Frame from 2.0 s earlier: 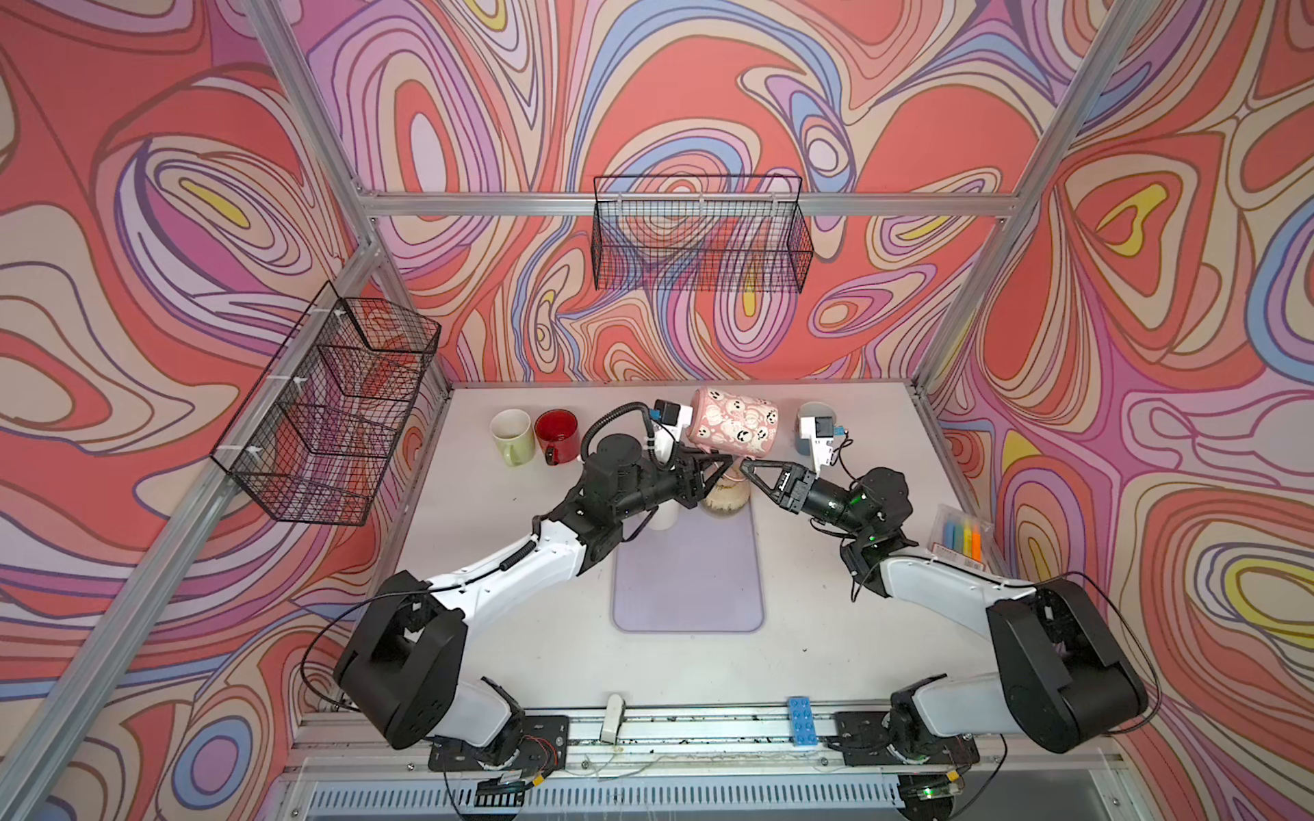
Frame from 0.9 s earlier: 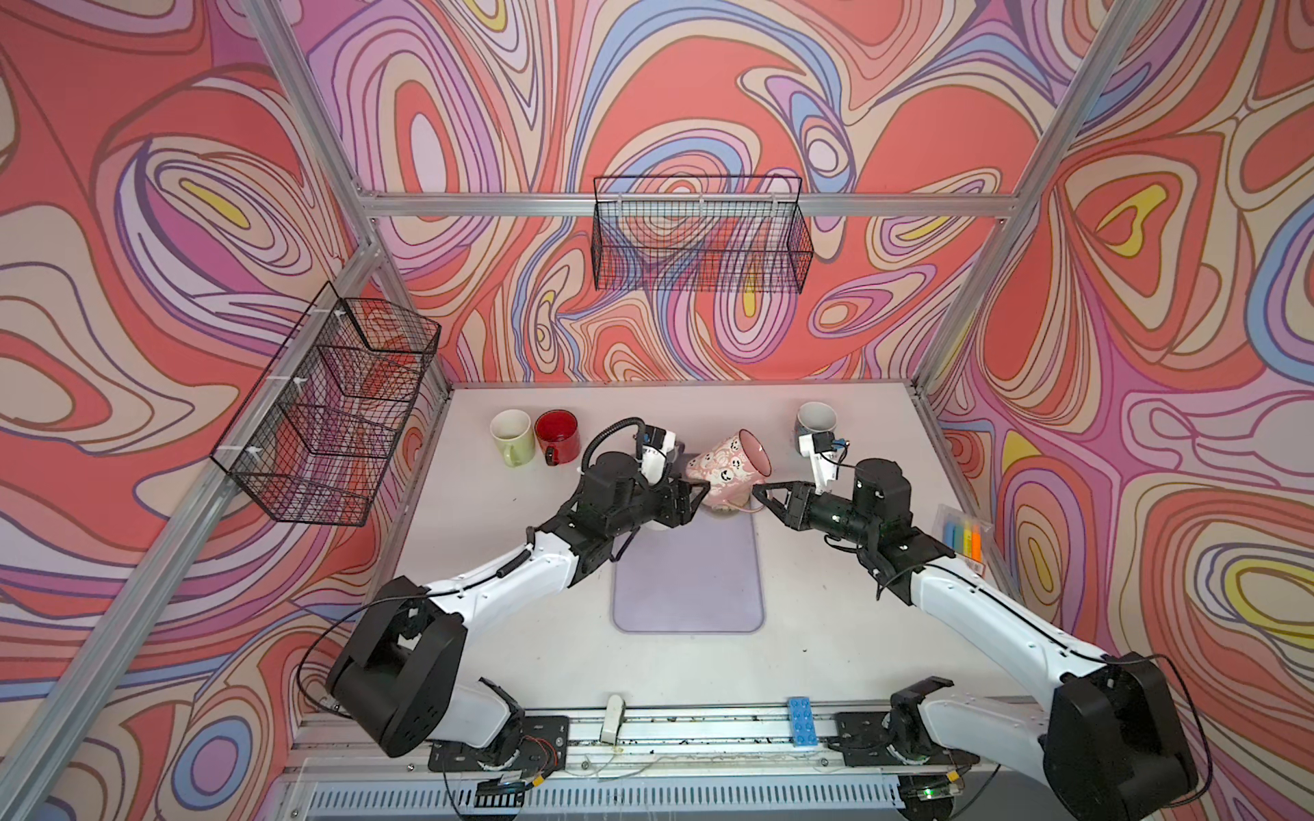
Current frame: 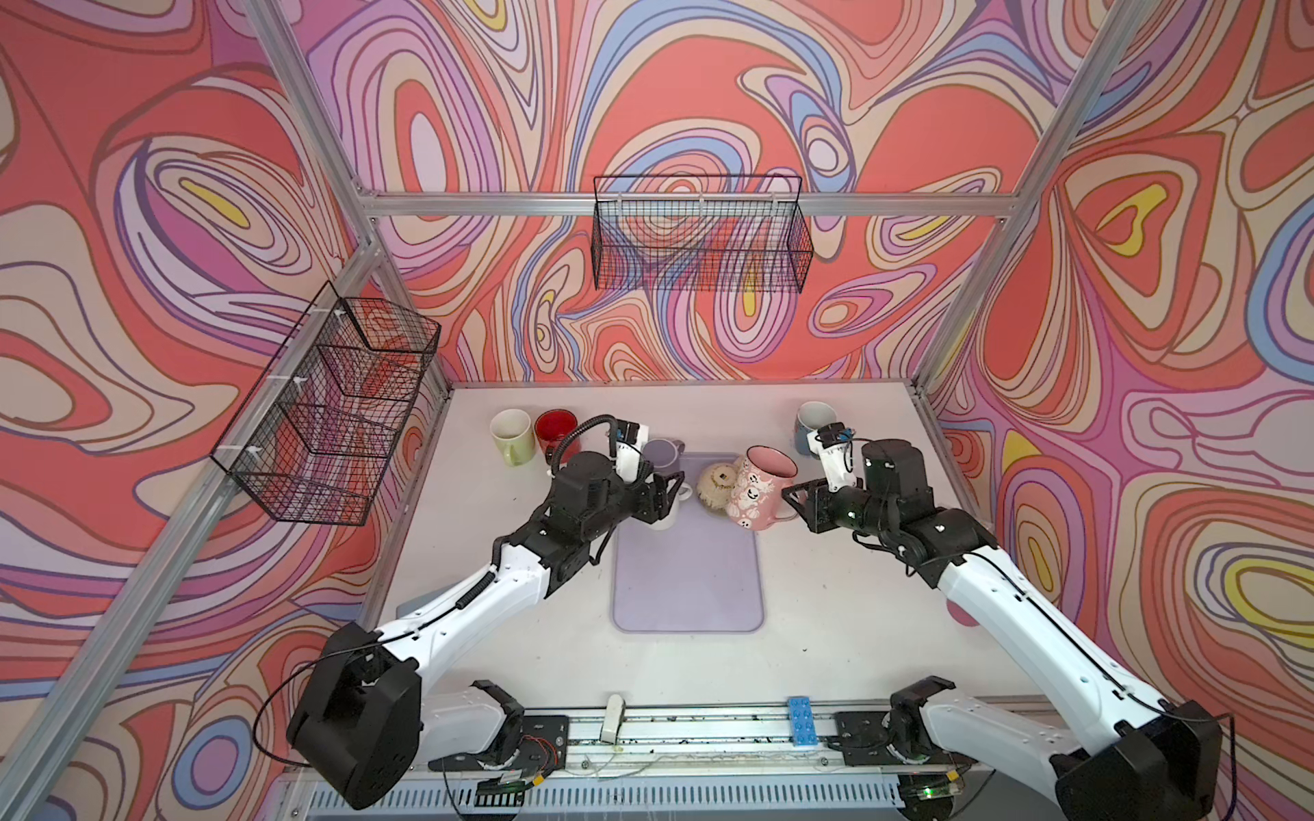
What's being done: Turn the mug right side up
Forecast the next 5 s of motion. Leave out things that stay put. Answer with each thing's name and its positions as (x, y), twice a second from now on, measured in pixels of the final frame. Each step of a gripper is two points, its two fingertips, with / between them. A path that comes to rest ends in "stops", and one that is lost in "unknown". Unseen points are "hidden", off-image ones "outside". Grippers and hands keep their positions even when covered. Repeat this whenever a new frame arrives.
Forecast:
pink patterned mug: (762, 488) (809, 458) (850, 439) (871, 426) (871, 424) (867, 424) stops
robot's left gripper: (655, 466)/(683, 475) (638, 471)/(668, 482) (583, 468)/(620, 479) (573, 482)/(608, 491) stops
robot's right gripper: (784, 492)/(790, 491) (824, 462)/(832, 460) (858, 441)/(867, 441) (887, 422)/(896, 423) (874, 433)/(882, 434) (875, 432)/(883, 433) (866, 436)/(874, 436) (861, 435)/(869, 435) stops

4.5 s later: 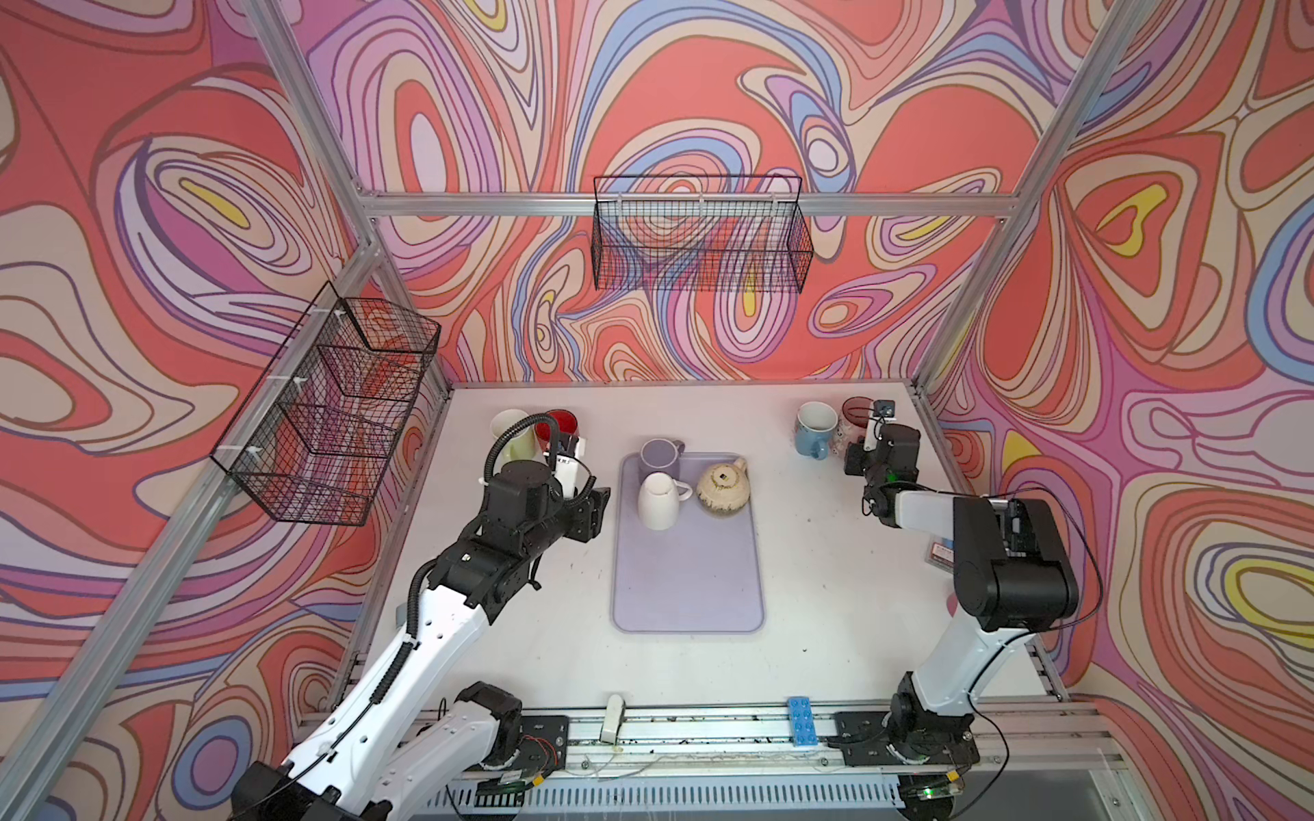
robot's left gripper: (575, 482)/(608, 491) (576, 482)/(609, 492) (574, 481)/(608, 490) (576, 481)/(610, 490) (591, 501)/(618, 503) (617, 517)/(638, 517) (625, 517)/(644, 517) (629, 517)/(646, 516) (626, 509)/(642, 508) (626, 502)/(642, 501) (616, 496)/(633, 496)
robot's right gripper: (859, 439)/(867, 440) (854, 439)/(868, 439) (859, 432)/(874, 433) (861, 402)/(877, 402) (762, 450)/(773, 447) (689, 464)/(694, 460) (675, 469)/(679, 466) (684, 493)/(687, 491) (682, 511)/(685, 510) (684, 502)/(694, 492) (687, 501)/(694, 489)

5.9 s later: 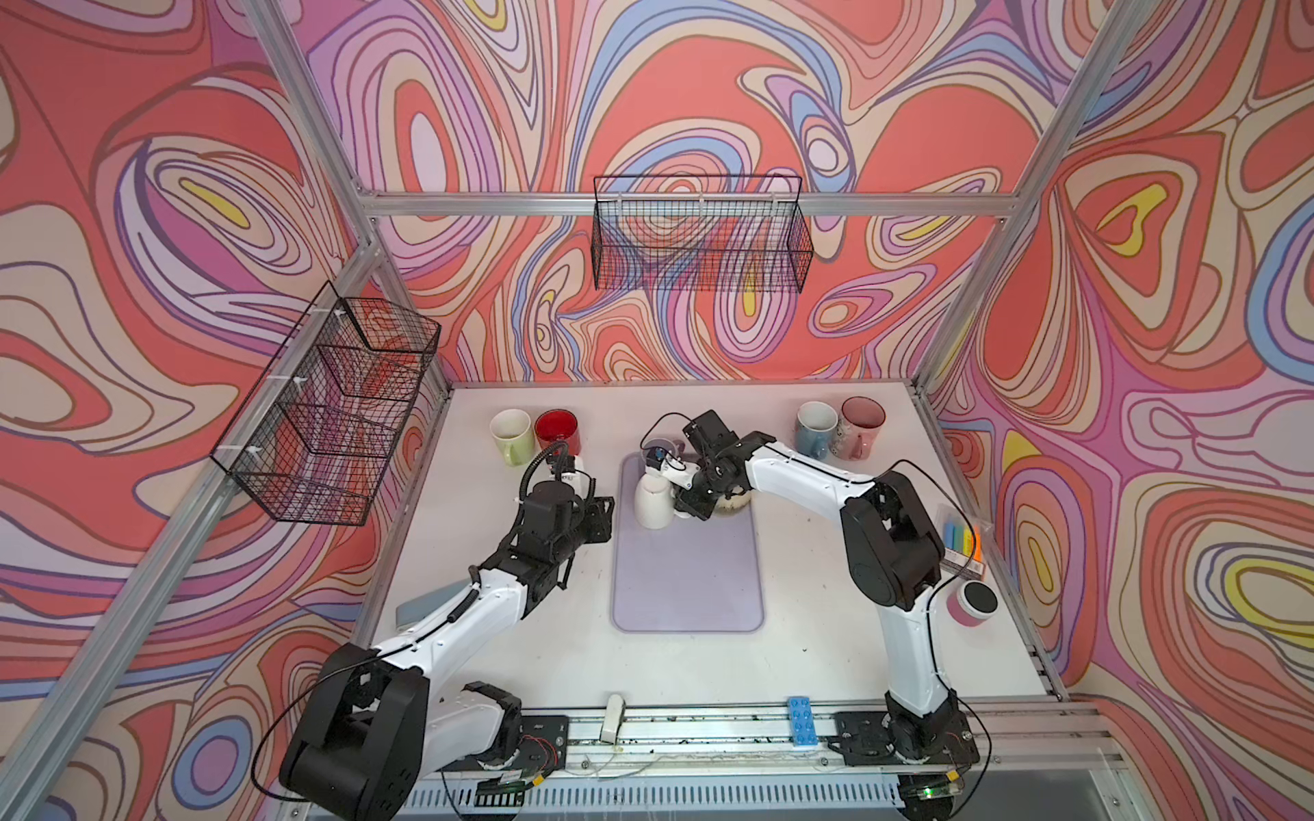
white mug: (657, 501) (663, 478) (669, 454) (676, 431) (700, 410) stops
robot's left gripper: (596, 502)/(612, 501) (593, 503)/(610, 501) (594, 513)/(610, 510) (619, 502)/(636, 503) (643, 486)/(655, 492) (655, 462)/(663, 470) (676, 455)/(682, 464) (691, 454)/(697, 464) (693, 448)/(700, 458) stops
robot's right gripper: (678, 508)/(680, 503) (684, 516)/(686, 512) (688, 502)/(691, 499) (685, 456)/(688, 454) (702, 440)/(704, 438) stops

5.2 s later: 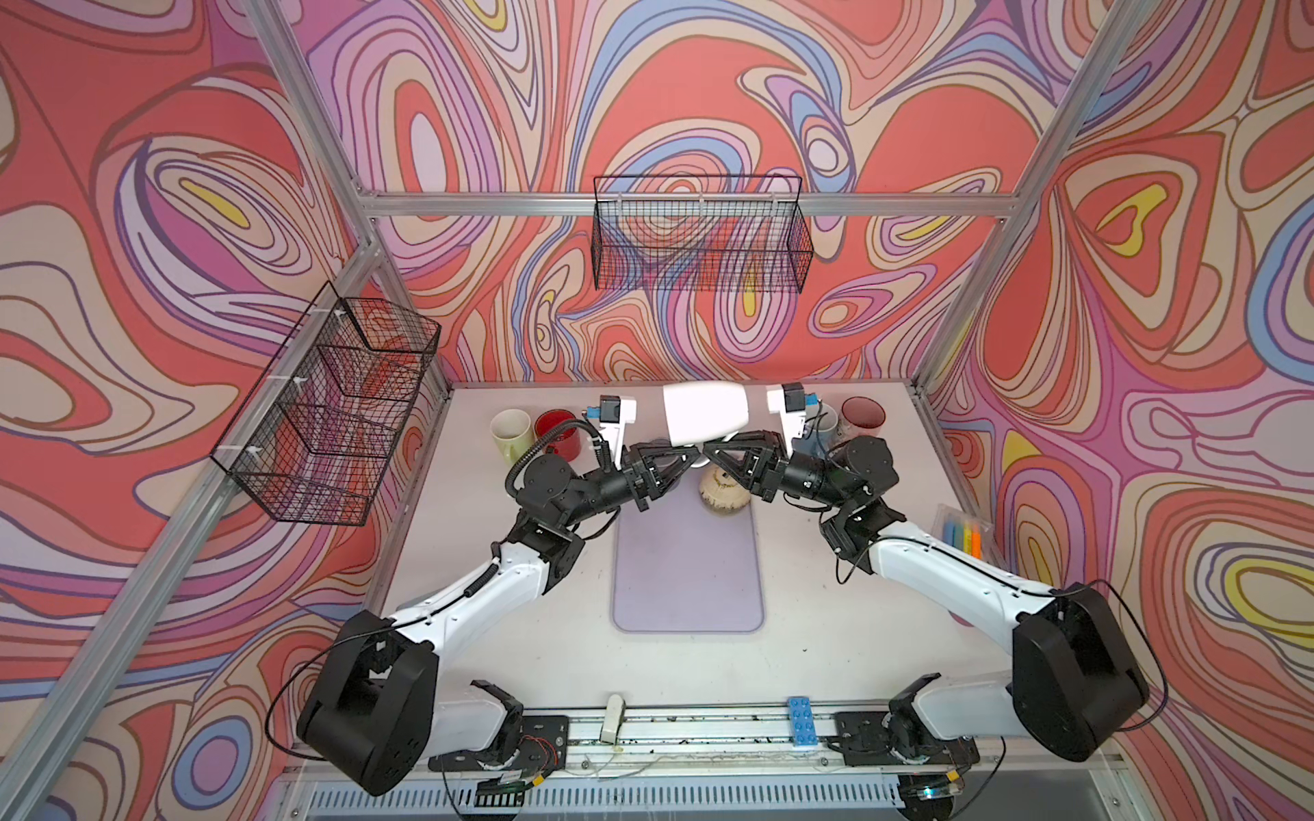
white mug: (706, 413) (694, 416) (673, 417) (643, 413) (618, 406) (602, 406) (595, 410) (593, 415) (593, 420) stops
robot's left gripper: (696, 451)/(698, 453) (684, 450)/(686, 452) (665, 451)/(669, 453) (629, 445)/(634, 446) (611, 430)/(617, 431) (594, 425)/(599, 426) (593, 428)/(598, 429) (589, 436)/(594, 437) stops
robot's right gripper: (704, 447)/(705, 442) (706, 442)/(709, 434) (708, 441)/(712, 433) (711, 455)/(716, 449) (731, 470)/(741, 466) (741, 484)/(751, 481) (740, 488)/(750, 486) stops

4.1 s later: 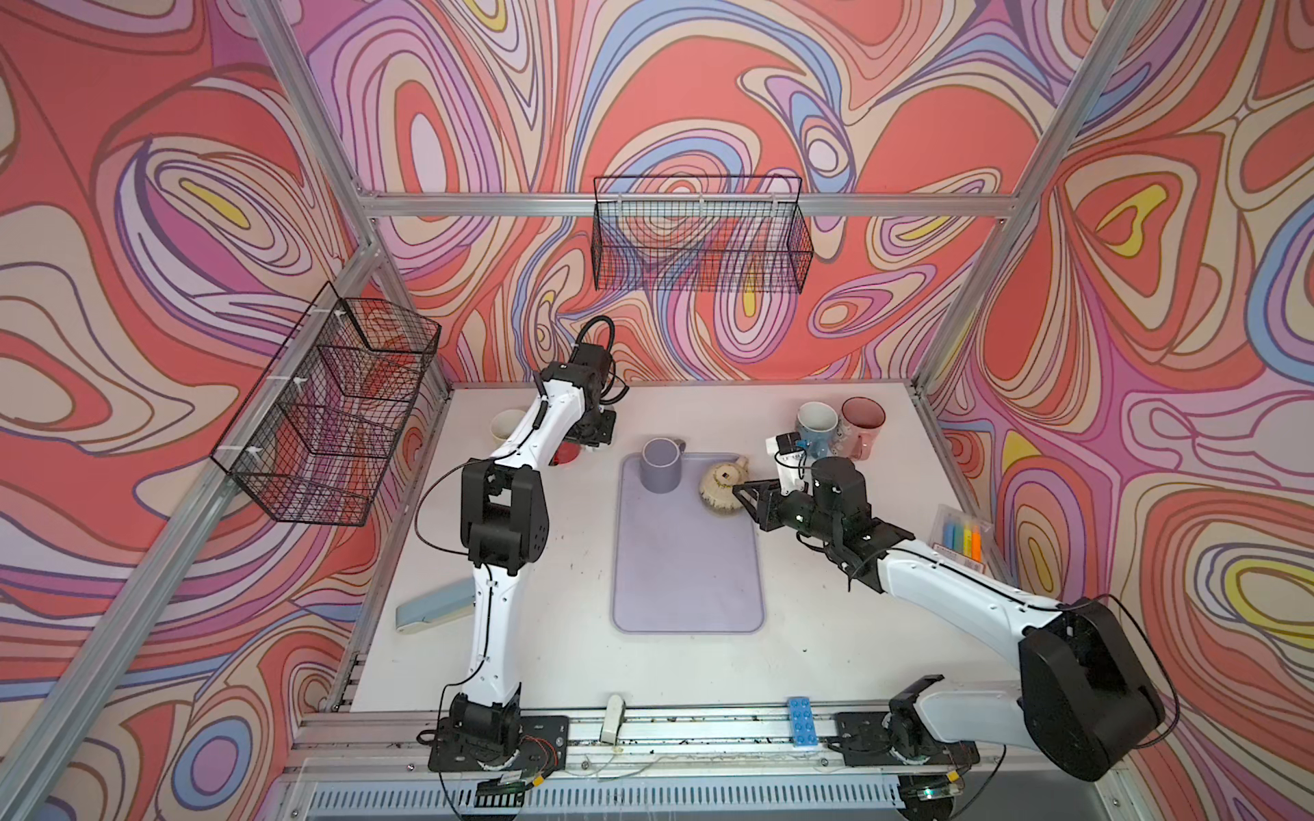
round beige mug: (723, 486) (723, 486) (723, 486) (723, 486) (723, 486) (723, 486) (723, 486) (724, 487) (723, 493) (724, 511) (711, 522)
robot's left gripper: (589, 440)/(594, 441) (588, 442)/(594, 442) (589, 444)/(594, 445) (589, 445)/(594, 446) (584, 444)/(597, 446) (580, 424)/(595, 427) (572, 440)/(593, 443) (564, 496)/(587, 502) stops
robot's right gripper: (734, 488)/(743, 486) (733, 490)/(742, 487) (732, 490)/(741, 488) (732, 490)/(741, 488) (732, 490)/(741, 488) (733, 492)/(742, 490) (738, 455)/(751, 453) (734, 446)/(746, 443) (733, 461)/(745, 458) (746, 494)/(758, 490) (734, 523)/(745, 519)

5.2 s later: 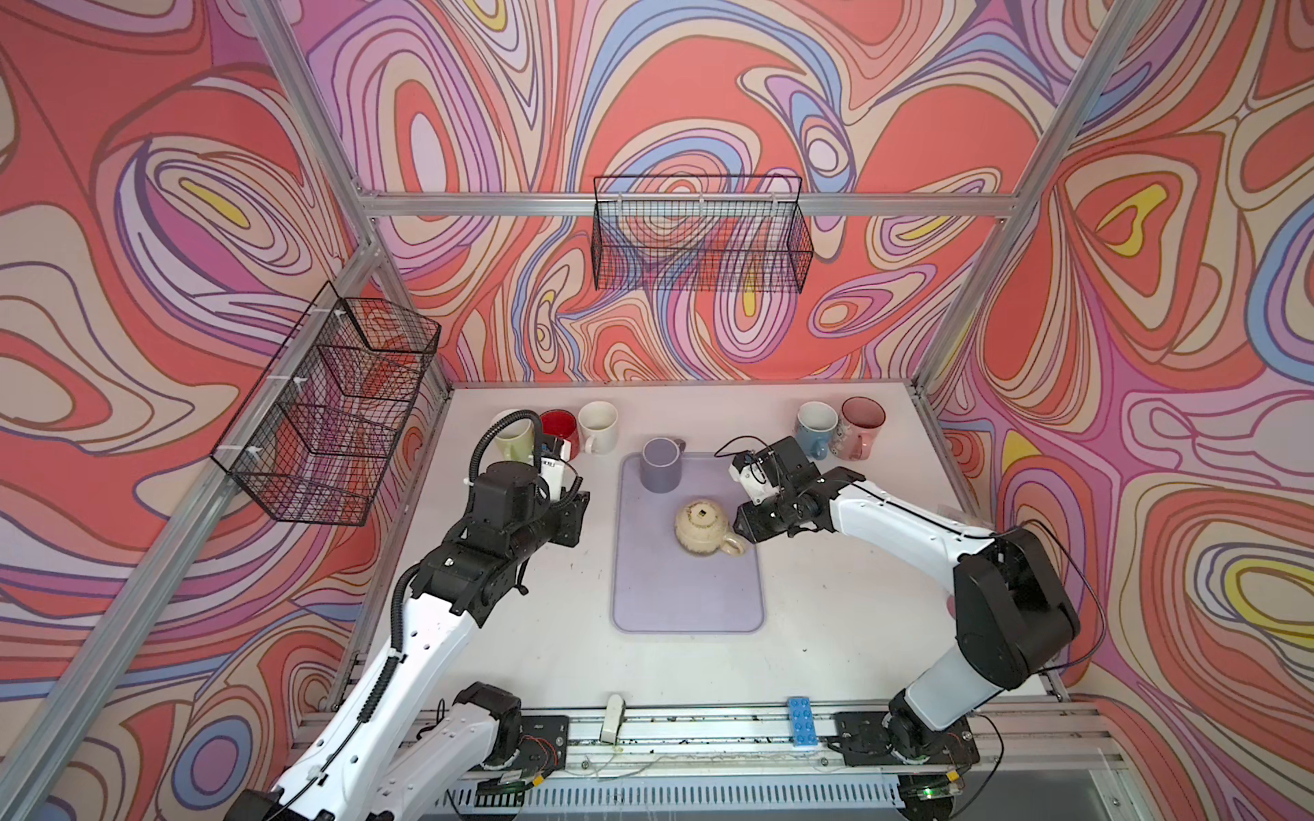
robot's left gripper: (567, 491)/(589, 496) (569, 492)/(590, 497) (569, 493)/(591, 497) (570, 493)/(591, 498) (569, 493)/(591, 498) (569, 493)/(591, 498) (569, 493)/(591, 498) (570, 493)/(591, 498) (571, 493)/(593, 498) (587, 499)/(609, 503) (653, 524)/(683, 533)
robot's right gripper: (735, 529)/(748, 525) (734, 543)/(749, 532) (728, 549)/(742, 537) (723, 546)/(733, 537) (723, 550)/(730, 543) (720, 547)/(725, 543) (718, 548)/(724, 544) (720, 538)/(726, 535) (703, 538)/(713, 537) (690, 517)/(712, 517) (787, 488)/(806, 493)

